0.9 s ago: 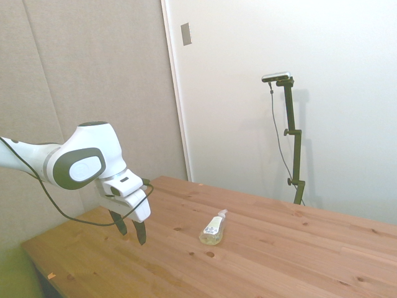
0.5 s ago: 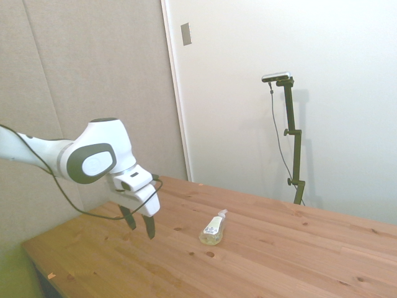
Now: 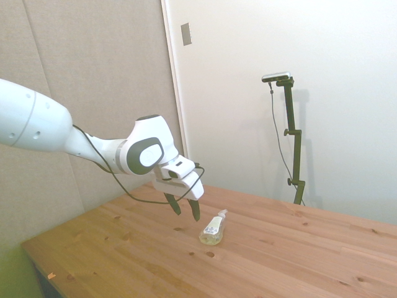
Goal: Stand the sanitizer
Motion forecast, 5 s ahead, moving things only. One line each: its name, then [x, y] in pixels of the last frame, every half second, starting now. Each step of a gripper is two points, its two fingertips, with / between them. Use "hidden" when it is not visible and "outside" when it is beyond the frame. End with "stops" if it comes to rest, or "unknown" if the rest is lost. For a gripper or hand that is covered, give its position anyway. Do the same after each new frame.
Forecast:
clear sanitizer pump bottle: [213, 229] [213, 229] [213, 229] [213, 229] [214, 229] [213, 229] [211, 226] [211, 218] [216, 210] [223, 203] [223, 203]
gripper: [198, 217]/[182, 212] [219, 211]/[203, 206] [228, 210]/[212, 205] [232, 215]/[217, 210] [234, 217]/[219, 211] [231, 219]/[224, 216] [227, 218]/[224, 217] [227, 201]/[224, 199] [229, 192]/[227, 190] [228, 182]/[226, 181] [226, 181]/[224, 179]

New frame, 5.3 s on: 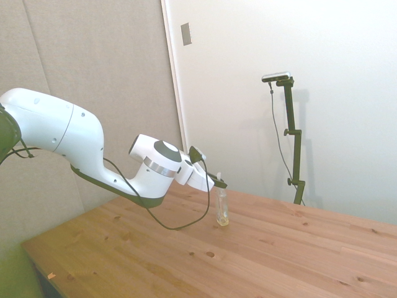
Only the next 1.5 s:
gripper: [224, 185]/[222, 183] [222, 188]/[219, 184] [219, 193]/[214, 186] [196, 202]/[186, 192]

